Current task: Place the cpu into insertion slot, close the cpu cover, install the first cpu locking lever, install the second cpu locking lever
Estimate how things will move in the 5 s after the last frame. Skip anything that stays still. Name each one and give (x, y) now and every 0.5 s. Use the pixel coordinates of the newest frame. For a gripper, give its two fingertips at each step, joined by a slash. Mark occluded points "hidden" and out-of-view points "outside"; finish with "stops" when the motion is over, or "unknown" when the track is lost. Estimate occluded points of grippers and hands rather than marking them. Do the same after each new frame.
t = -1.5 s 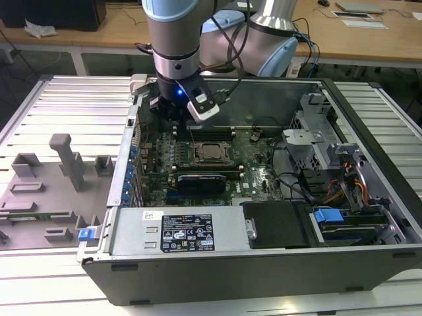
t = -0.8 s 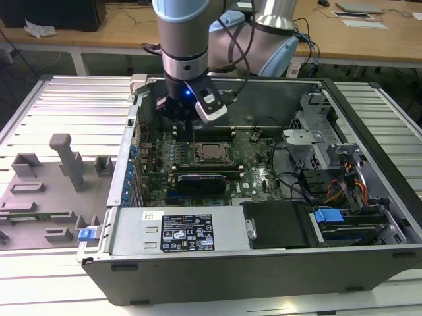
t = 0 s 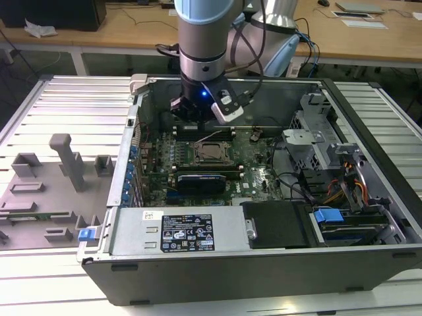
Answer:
gripper: (200, 129)/(199, 129) (204, 130)/(204, 130) (213, 129)/(212, 129) (215, 131)/(215, 131) (216, 132)/(215, 132) stops

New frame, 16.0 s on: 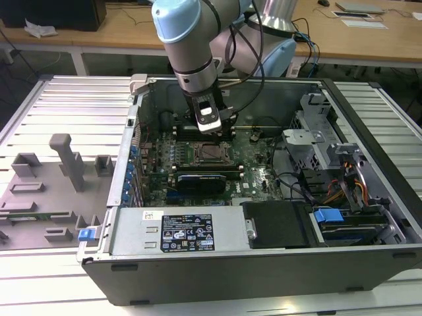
gripper: (218, 140)/(217, 140) (219, 141)/(219, 141) (219, 139)/(219, 139) (219, 137)/(219, 137) (220, 132)/(220, 132) (221, 125)/(221, 125) (218, 126)/(218, 126) (211, 127)/(211, 127) (209, 130)/(209, 130) (205, 134)/(205, 134) (205, 135)/(205, 135)

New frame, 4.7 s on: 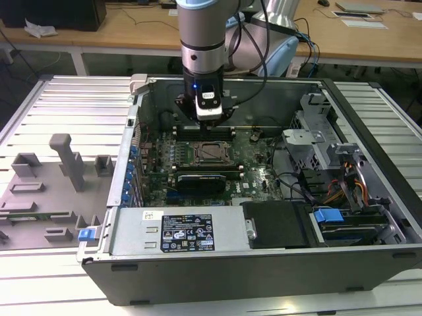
gripper: (205, 135)/(205, 135) (208, 135)/(208, 135) (212, 135)/(211, 135) (211, 136)/(210, 136) (210, 136)/(210, 136) (210, 138)/(210, 138) (210, 142)/(210, 142) (210, 144)/(210, 144) (210, 144)/(210, 144) (211, 146)/(211, 146) (215, 146)/(215, 146)

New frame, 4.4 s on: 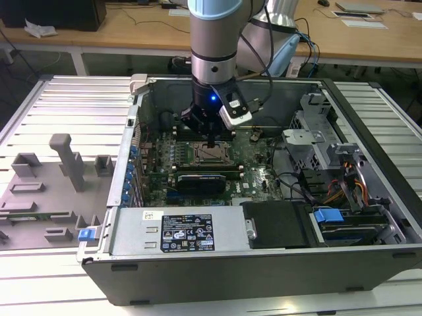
gripper: (211, 145)/(211, 145) (215, 146)/(215, 146) (215, 146)/(215, 146) (215, 146)/(215, 146) (215, 146)/(215, 146) (216, 143)/(215, 143) (216, 144)/(215, 144) (216, 147)/(216, 147) (215, 152)/(215, 152) (211, 153)/(211, 153) (207, 156)/(207, 156)

